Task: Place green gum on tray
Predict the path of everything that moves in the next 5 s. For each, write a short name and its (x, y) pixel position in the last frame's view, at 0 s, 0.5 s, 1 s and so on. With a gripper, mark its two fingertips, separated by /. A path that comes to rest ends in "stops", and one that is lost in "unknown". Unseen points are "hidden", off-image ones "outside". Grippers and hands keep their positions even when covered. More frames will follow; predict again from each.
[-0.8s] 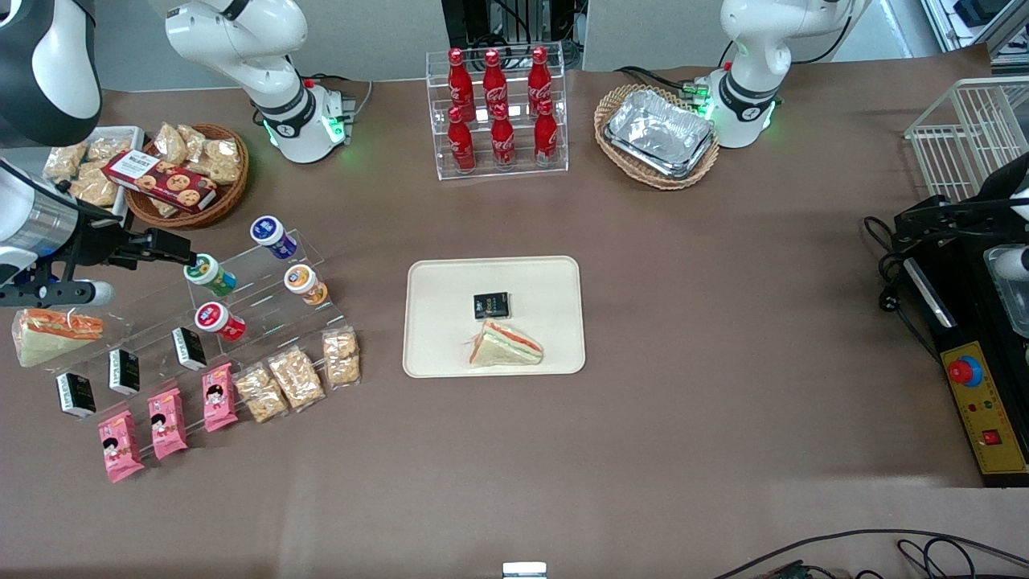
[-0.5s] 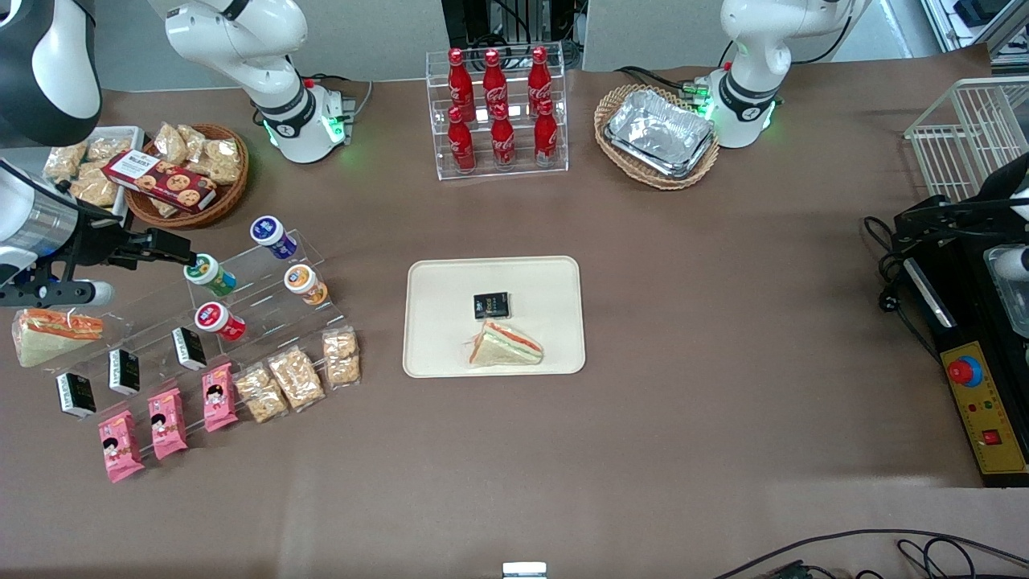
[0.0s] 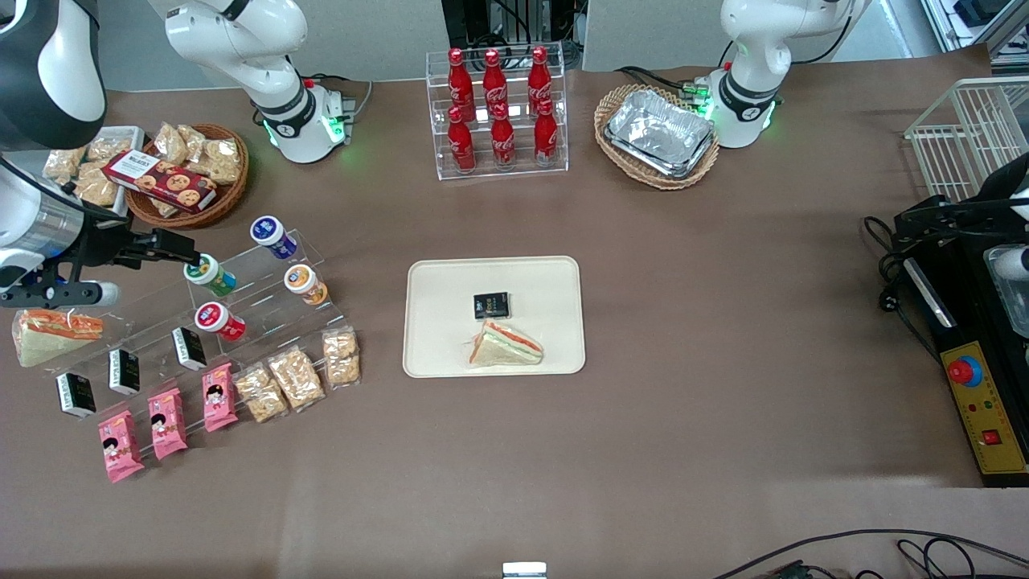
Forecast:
green gum bottle: (211, 275) (211, 275) (211, 275) (211, 275) (211, 275) (214, 276) (207, 276) (180, 265) (172, 239) (245, 241) (345, 268)
gripper: (144, 263)/(198, 260) (154, 255)/(206, 251) (148, 260)/(199, 253) (168, 264)/(215, 257) (179, 267)/(224, 259) (188, 268)/(227, 260) (194, 272)/(221, 266) (159, 261)/(189, 254) (121, 221)/(155, 210) (230, 227)/(263, 221) (334, 252)/(366, 249)

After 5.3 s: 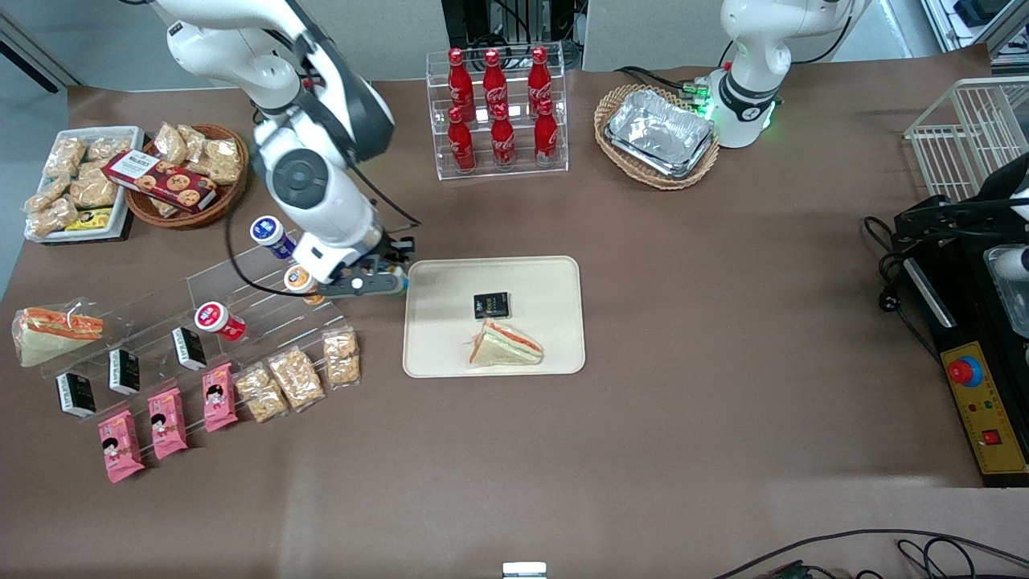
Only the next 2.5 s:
green gum bottle: (391, 278) (424, 295) stops
gripper: (376, 267)/(405, 264) (411, 283)/(438, 281) (420, 289)/(446, 287) (411, 291)/(452, 287) (364, 300)/(409, 300) (251, 276)/(301, 273)

